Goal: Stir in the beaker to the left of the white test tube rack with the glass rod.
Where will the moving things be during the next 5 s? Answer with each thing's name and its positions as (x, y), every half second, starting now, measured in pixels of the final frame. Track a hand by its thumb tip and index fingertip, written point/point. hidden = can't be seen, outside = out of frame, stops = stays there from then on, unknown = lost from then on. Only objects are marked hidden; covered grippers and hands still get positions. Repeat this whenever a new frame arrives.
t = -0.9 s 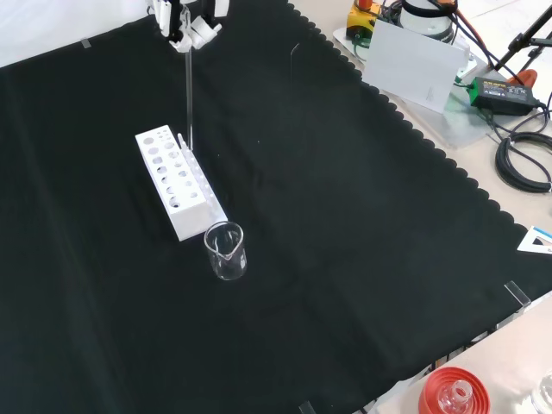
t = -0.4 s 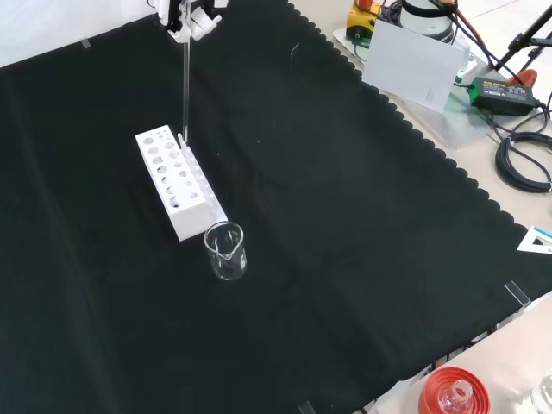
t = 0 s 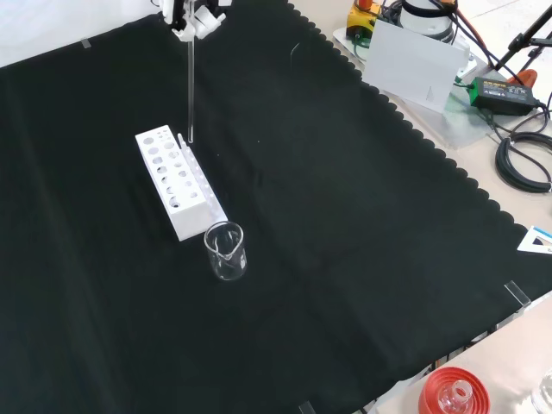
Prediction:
glass rod: (191, 69) (211, 79) (235, 102) (235, 114) (232, 135) (224, 154) (215, 169) (212, 179) (214, 188) (222, 191) (233, 201)
white five-fingered robot hand: (190, 31)/(181, 34) (210, 40)/(202, 41) (233, 63)/(224, 65) (235, 77)/(226, 78) (231, 99)/(223, 101) (222, 122)/(214, 123) (213, 138)/(205, 140) (210, 150)/(202, 152) (211, 160)/(203, 162) (220, 165)/(212, 166) (232, 177)/(224, 179)

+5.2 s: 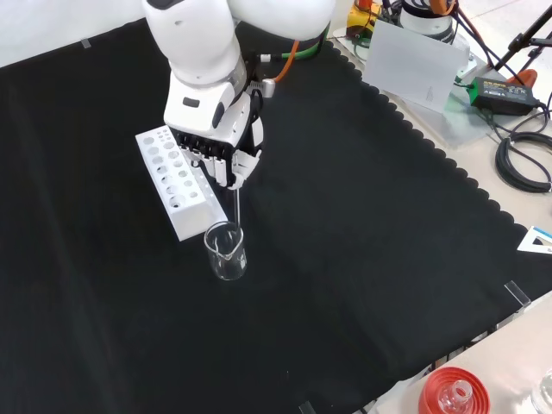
glass rod: (237, 204) (226, 205) (215, 205) (220, 206) (227, 215) (227, 216) (227, 210) (226, 203) (230, 208) (225, 217) (216, 214)
white five-fingered robot hand: (237, 182)/(229, 184) (225, 182)/(217, 183) (213, 181)/(205, 183) (218, 183)/(210, 184) (227, 191)/(219, 193) (227, 192)/(219, 194) (226, 186)/(218, 187) (225, 179)/(217, 181) (228, 185)/(221, 187) (223, 193)/(216, 195) (214, 189)/(206, 190)

